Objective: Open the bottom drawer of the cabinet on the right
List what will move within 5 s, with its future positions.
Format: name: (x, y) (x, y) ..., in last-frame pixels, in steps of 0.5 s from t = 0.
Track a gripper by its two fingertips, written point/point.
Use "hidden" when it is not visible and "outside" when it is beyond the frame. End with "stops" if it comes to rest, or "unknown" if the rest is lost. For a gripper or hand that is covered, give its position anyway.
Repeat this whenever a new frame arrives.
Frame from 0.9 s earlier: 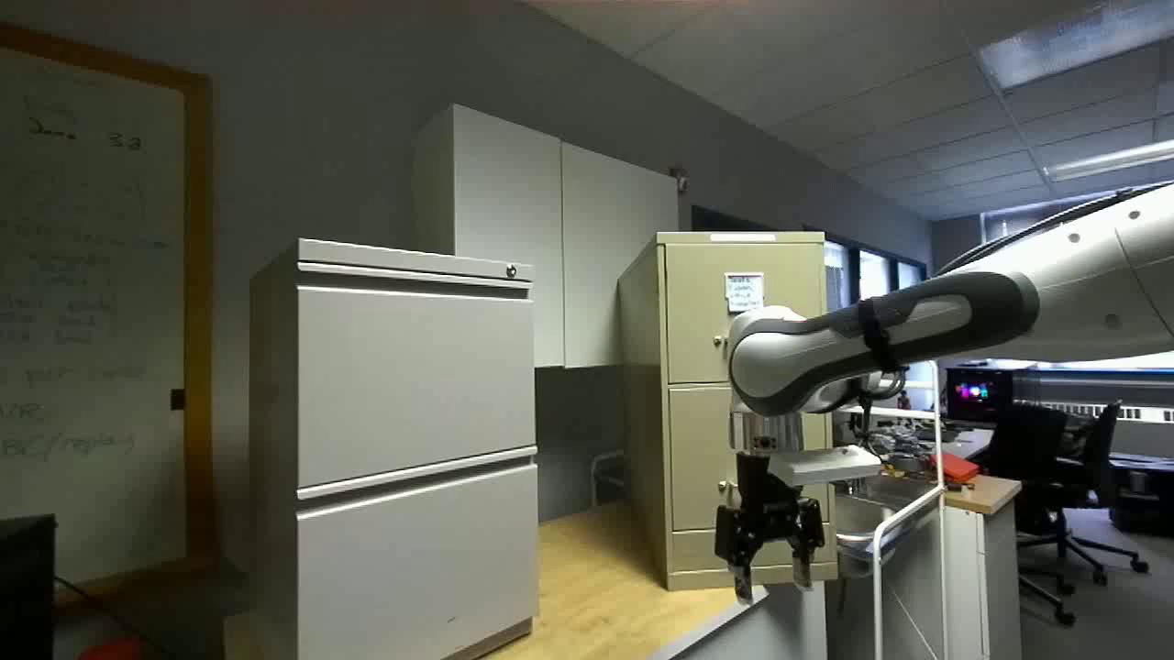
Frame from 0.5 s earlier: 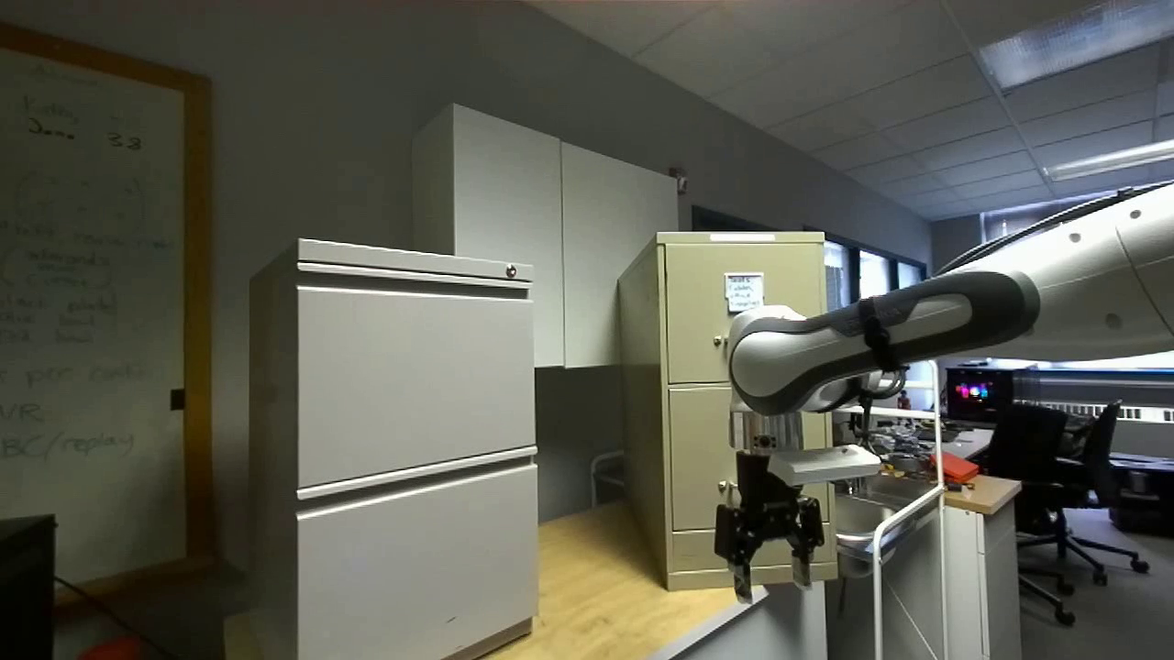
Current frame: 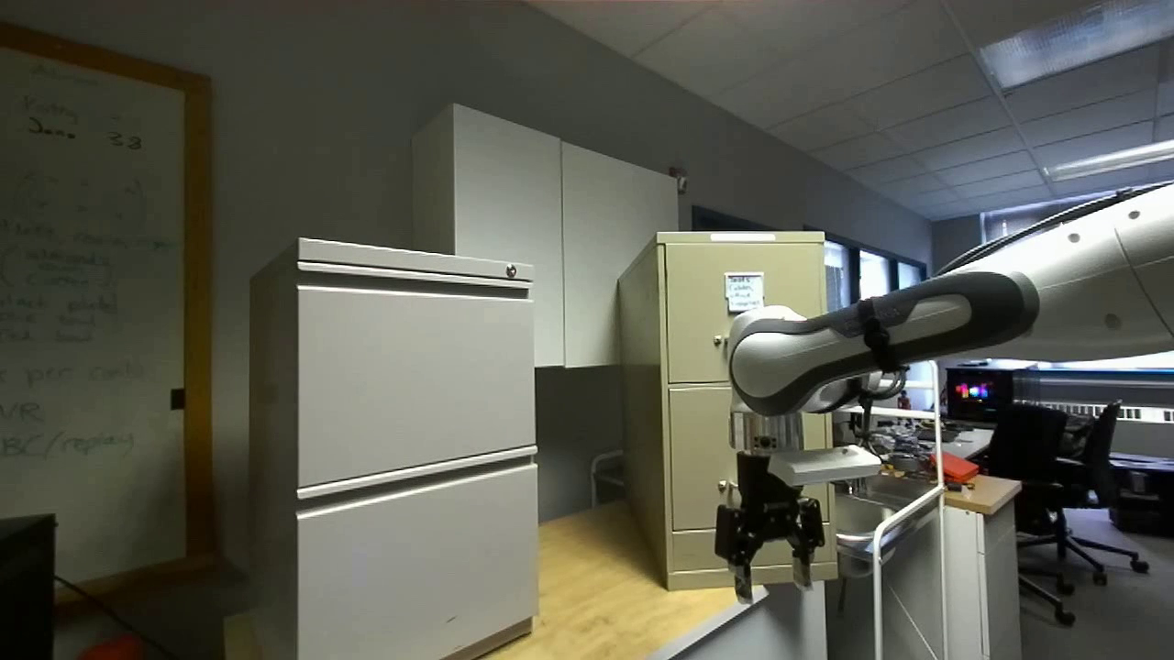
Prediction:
gripper: (800, 582)/(747, 593) (777, 545)/(725, 547) (758, 505)/(711, 493) (768, 489)/(727, 467) (775, 494)/(740, 466) (780, 508)/(748, 478) (788, 512)/(762, 488) (770, 496)/(762, 490) stops

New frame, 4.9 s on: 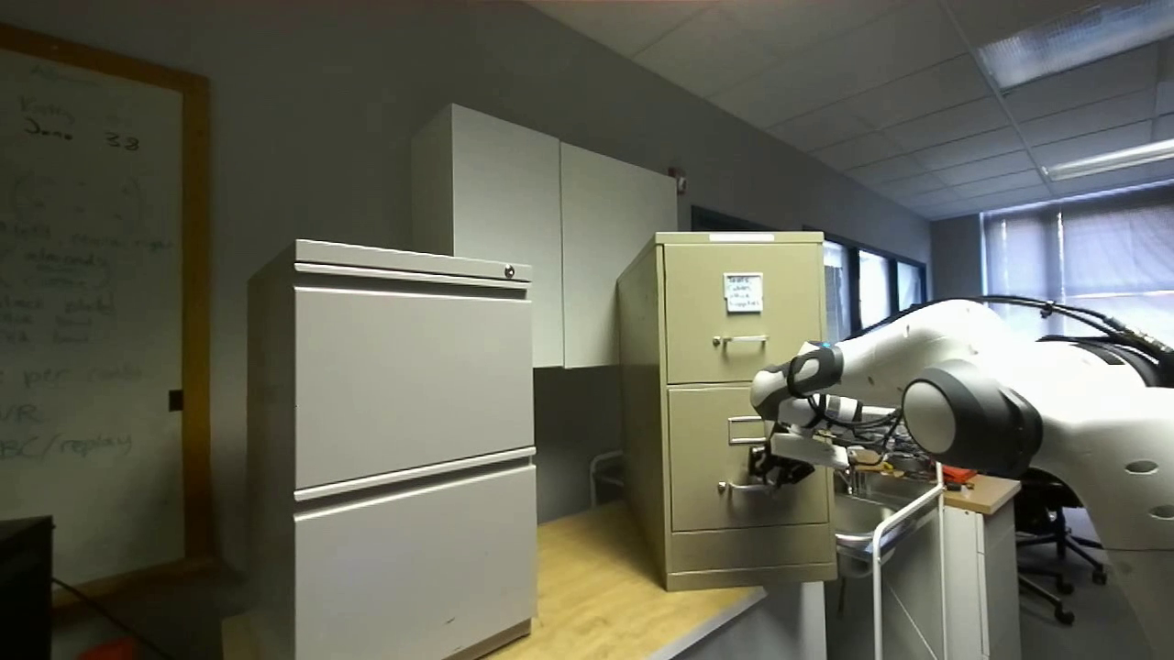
olive-green filing cabinet drawer: (747, 457) (751, 460) (755, 464) (760, 468) (768, 474) (776, 480) (785, 488) (797, 499) (803, 504) stops
gripper: (773, 493)/(765, 491) (777, 496)/(769, 494) (783, 501)/(775, 498) (791, 509)/(783, 505) (800, 518)/(792, 512) (810, 528)/(802, 521) (820, 538)/(813, 530) (831, 554)/(825, 544) (809, 563)/(804, 551) (806, 592)/(795, 555) (803, 609)/(792, 545)

